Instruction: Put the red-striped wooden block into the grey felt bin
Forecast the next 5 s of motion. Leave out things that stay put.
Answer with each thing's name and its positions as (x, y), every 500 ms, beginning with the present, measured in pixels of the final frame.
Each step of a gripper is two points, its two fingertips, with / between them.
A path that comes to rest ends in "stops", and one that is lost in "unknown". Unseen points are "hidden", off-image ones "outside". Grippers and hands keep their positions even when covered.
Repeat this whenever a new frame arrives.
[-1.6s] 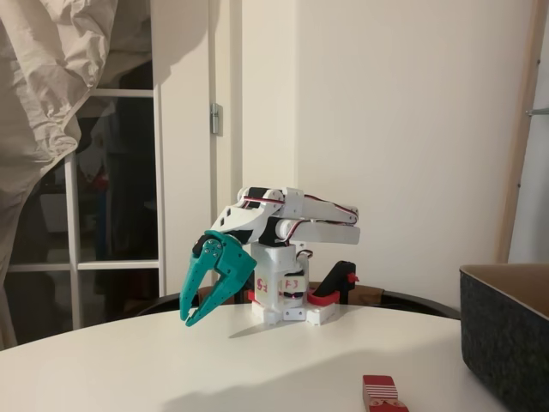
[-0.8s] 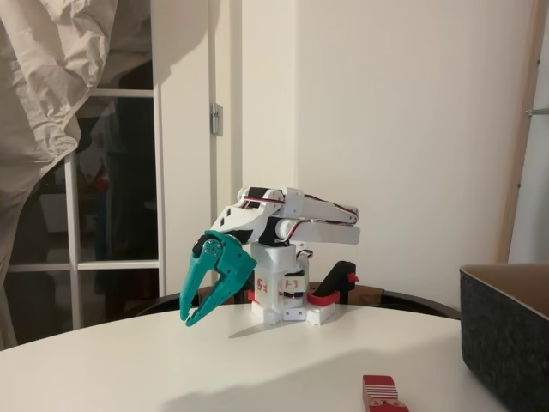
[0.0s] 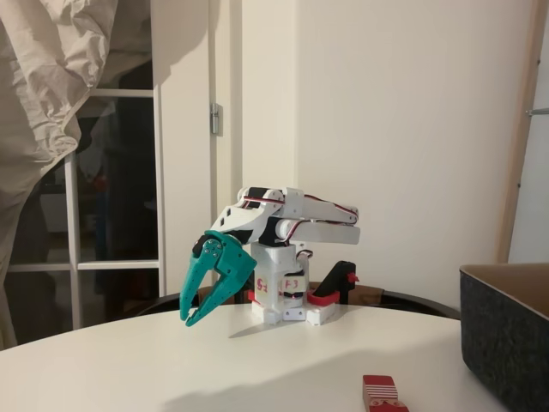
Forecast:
gripper: (149, 261)/(149, 261) (149, 261)/(149, 261) (149, 261)/(149, 261) (145, 219)/(145, 226) (151, 102)/(147, 117) (140, 49)/(129, 74) (194, 115)/(163, 144) (269, 248)/(219, 258) (346, 301)/(271, 307) (402, 339)/(341, 350) (430, 385)/(378, 400)

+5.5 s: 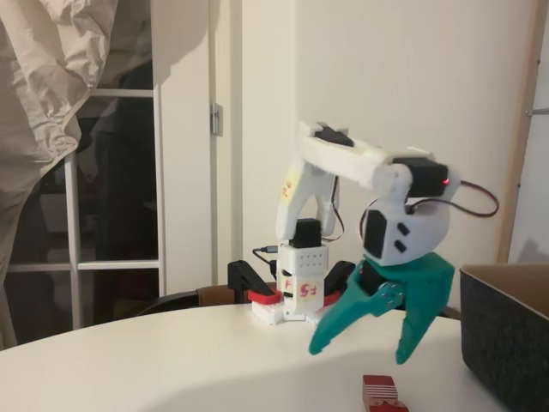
red-striped wooden block: (384, 403) (384, 403) (384, 403) (384, 403) (384, 403) (386, 404) (382, 406) (378, 398) (383, 357) (393, 284) (436, 224)
gripper: (462, 403)/outside (486, 398)/outside outside outside outside outside outside outside (428, 402)/(405, 405) (434, 289)/(410, 294) (490, 173)/(469, 179)

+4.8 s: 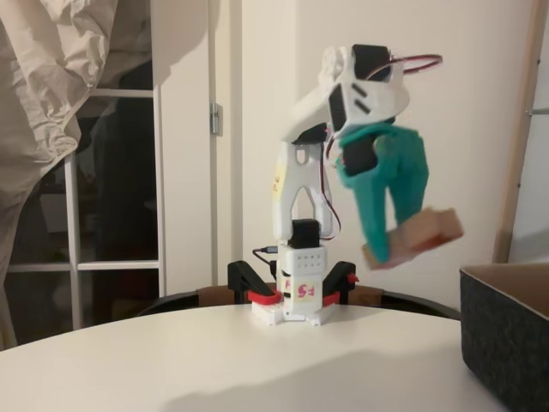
red-striped wooden block: (413, 239) (472, 202) hidden hidden hidden hidden hidden hidden hidden hidden hidden
gripper: (464, 216)/(441, 223) (536, 147)/(522, 151) outside outside outside outside outside (510, 104)/(490, 110) (220, 117)/(200, 134) (85, 152)/(88, 164) (99, 191)/(103, 201)

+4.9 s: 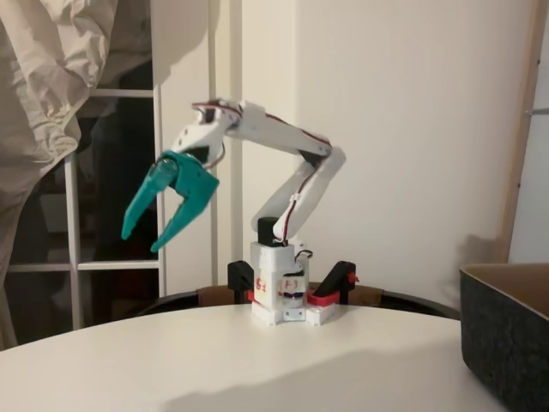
gripper: (92, 188)/(97, 197) (128, 186)/(129, 195) (139, 216)/(139, 225) (137, 245)/(138, 252) (141, 254)/(142, 260) (143, 255)/(143, 255) stops

